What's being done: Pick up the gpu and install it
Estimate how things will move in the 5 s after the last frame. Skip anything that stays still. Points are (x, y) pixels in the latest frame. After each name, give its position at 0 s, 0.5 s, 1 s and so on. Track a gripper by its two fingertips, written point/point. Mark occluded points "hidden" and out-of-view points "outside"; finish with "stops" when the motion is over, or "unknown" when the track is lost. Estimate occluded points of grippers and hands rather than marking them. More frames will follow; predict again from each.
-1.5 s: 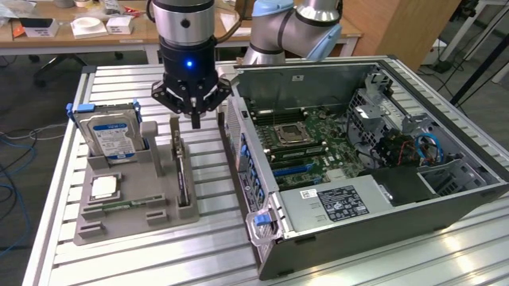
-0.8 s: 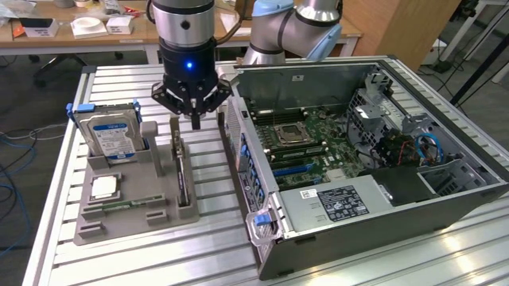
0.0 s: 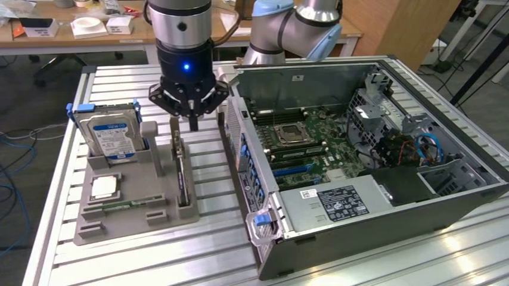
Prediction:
gripper: (194, 129)/(194, 129) (192, 130)/(192, 130) (190, 131)/(190, 131) (189, 132)/(189, 132) (188, 133)/(188, 133) (187, 134)/(187, 134) (187, 135)/(186, 135) (186, 136)/(186, 136) (185, 137)/(185, 137) (184, 140)/(184, 140) (183, 142)/(183, 142)

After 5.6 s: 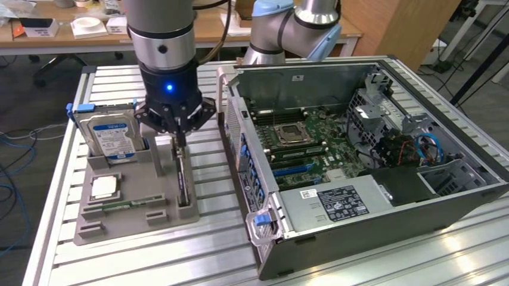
gripper: (182, 144)/(182, 144) (182, 146)/(181, 146) (181, 147)/(181, 147) (181, 149)/(181, 149) (181, 150)/(180, 150) (180, 152)/(180, 152) (180, 153)/(180, 153) stops

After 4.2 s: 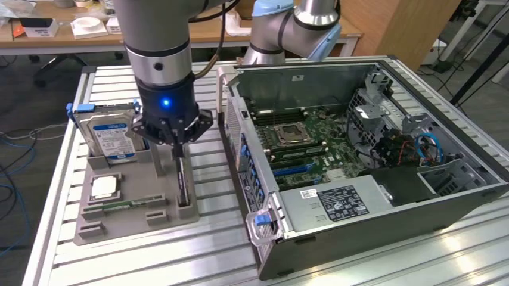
gripper: (180, 155)/(179, 155) (179, 156)/(179, 156) (179, 156)/(179, 156) (184, 156)/(174, 157) (189, 155)/(169, 157) stops

